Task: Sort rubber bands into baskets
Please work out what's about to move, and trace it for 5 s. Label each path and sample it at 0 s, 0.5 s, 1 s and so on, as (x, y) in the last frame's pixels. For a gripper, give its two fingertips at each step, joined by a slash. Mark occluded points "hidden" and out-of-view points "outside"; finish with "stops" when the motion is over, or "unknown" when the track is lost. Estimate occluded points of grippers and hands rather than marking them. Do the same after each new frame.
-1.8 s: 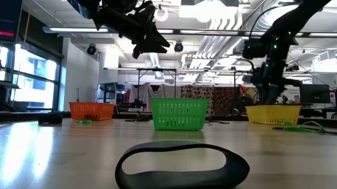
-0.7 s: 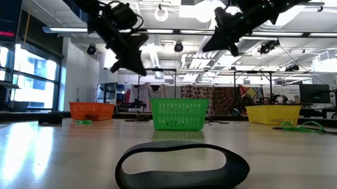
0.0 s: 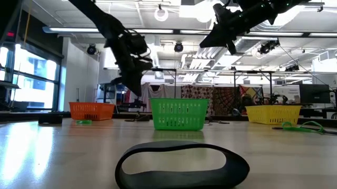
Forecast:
green rubber band: (141, 118) (141, 118) (141, 118) (141, 118) (141, 118) (142, 117) (150, 97) (165, 70) (179, 58) (177, 79) (180, 93)
robot's left gripper: (140, 96)/(140, 96) (141, 106)/(146, 105) (139, 106)/(145, 106) (137, 114)/(143, 114) (136, 120)/(142, 120) (140, 115)/(141, 115) (146, 93)/(146, 93) (163, 67)/(163, 67) (175, 52)/(175, 52) (170, 79)/(170, 79) (174, 93)/(174, 93)

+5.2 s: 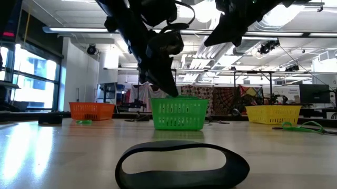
green rubber band: (182, 98) (182, 115) (179, 122) (179, 125) stops
robot's left gripper: (176, 96)/(176, 96) (185, 109)/(185, 109) (178, 113)/(178, 113) (176, 110)/(178, 108) (191, 69)/(194, 66) (197, 71)/(198, 70) (209, 56)/(209, 56) (210, 55)/(210, 55) (210, 52)/(210, 52) (210, 53)/(210, 53) (222, 41)/(222, 41)
robot's right gripper: (205, 46)/(205, 46) (217, 41)/(217, 41) (223, 35)/(223, 35) (224, 37)/(224, 37) (235, 37)/(235, 37) (319, 25)/(319, 25) outside outside outside outside outside

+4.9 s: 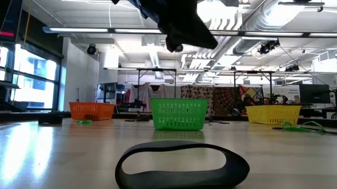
wide black rubber band: hidden hidden hidden hidden (293, 14) (270, 12) (247, 11) (248, 8) (249, 5) stops
robot's left gripper: (217, 47)/(217, 47) (223, 41)/(223, 41) (222, 42)/(222, 42) (224, 39)/(224, 39) outside outside (242, 6)/outside (241, 7)/outside outside outside outside
robot's right gripper: outside outside outside outside (304, 25)/(304, 25) (254, 18)/(254, 18) (250, 18)/(250, 18) (252, 17)/(252, 17) (250, 10)/(250, 10) stops

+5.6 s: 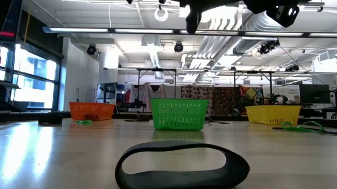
wide black rubber band: (249, 2) (239, 1) (217, 16) (174, 42) (121, 59) (98, 72) (93, 86) (93, 101) (92, 112) (92, 115) (92, 116)
robot's left gripper: outside outside (211, 8)/(211, 8) (171, 35)/(171, 35) (116, 56)/(116, 56) (98, 66)/(98, 66) (95, 82)/(95, 82) (95, 100)/(95, 100) (92, 104)/(93, 104) (91, 104)/(94, 104) (99, 98)/(102, 98)
robot's right gripper: (250, 9)/(250, 9) (247, 6)/(246, 18) (247, 19)/(247, 28) (237, 48)/(237, 49) (220, 51)/(220, 51) (212, 53)/(212, 53) (210, 57)/(210, 57) stops

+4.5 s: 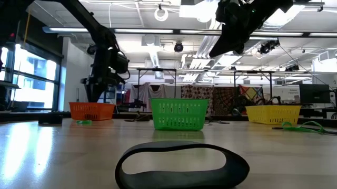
thin black rubber band: (224, 123) (224, 123) (224, 123) (224, 123) (224, 123) (224, 123) (224, 123) (224, 123) (224, 123) (224, 108) (236, 80)
robot's left gripper: (91, 104)/(94, 104) (99, 98)/(102, 98) (124, 72)/(127, 72) (156, 49)/(158, 47) (175, 34)/(175, 34) (167, 31)/(167, 31) (165, 27)/(165, 27) stops
robot's right gripper: (210, 57)/(210, 57) (210, 57)/(210, 57) (210, 57)/(210, 57) (207, 54)/(207, 54) (213, 56)/(213, 56) (212, 76)/(213, 78) (217, 106)/(223, 108) (216, 120)/(224, 121) (218, 124)/(221, 124) (219, 108)/(219, 108) (231, 77)/(231, 77)

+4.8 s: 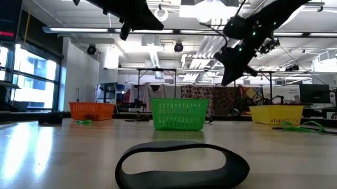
thin black rubber band: (222, 86) (254, 75) (271, 86) (279, 112) (277, 109) (282, 116) (279, 109) (279, 117) (279, 121) hidden hidden
robot's right gripper: (222, 87)/(222, 87) (261, 76)/(261, 76) (270, 80)/(270, 80) (277, 109)/(277, 109) (277, 105)/(277, 105) (281, 111)/(281, 111) (277, 106)/(277, 106) (278, 110)/(278, 110) (273, 110)/(281, 110) (265, 93)/(271, 94) (228, 75)/(231, 77)

